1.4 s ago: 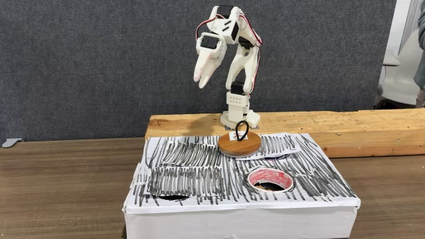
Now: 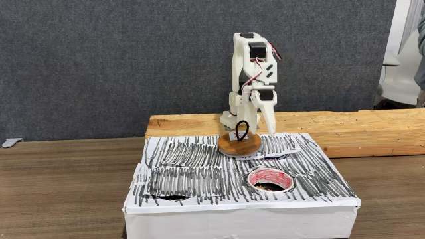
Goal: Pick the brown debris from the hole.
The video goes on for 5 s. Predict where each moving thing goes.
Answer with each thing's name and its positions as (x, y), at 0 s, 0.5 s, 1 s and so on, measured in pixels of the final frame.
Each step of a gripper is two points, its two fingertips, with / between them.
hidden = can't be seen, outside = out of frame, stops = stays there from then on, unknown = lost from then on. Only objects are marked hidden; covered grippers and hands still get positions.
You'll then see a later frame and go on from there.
brown crumpled debris: (266, 191) (266, 191) (266, 191) (266, 191) (266, 191) (266, 191) (266, 191) (266, 191) (266, 191) (267, 191) (265, 182)
white robot gripper: (272, 135)/(270, 133) (268, 153)/(266, 150) (264, 171)/(262, 166) (265, 181)/(265, 176) (271, 180)/(270, 177) (264, 183)/(264, 180) (259, 190)/(259, 186) (266, 192)/(265, 188) (270, 197)/(269, 192) (270, 199)/(269, 194) (269, 189)/(268, 185)

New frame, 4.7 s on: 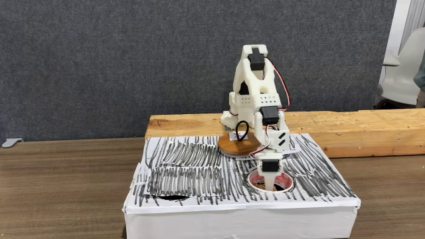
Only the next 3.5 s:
brown crumpled debris: (267, 191) (264, 176) (234, 147) (203, 119) (183, 108) (198, 155) stops
white robot gripper: (269, 199)/(268, 194) (268, 183)/(268, 179) (236, 154)/(238, 152) (205, 125)/(208, 126) (178, 100)/(183, 104) (175, 93)/(181, 104) stops

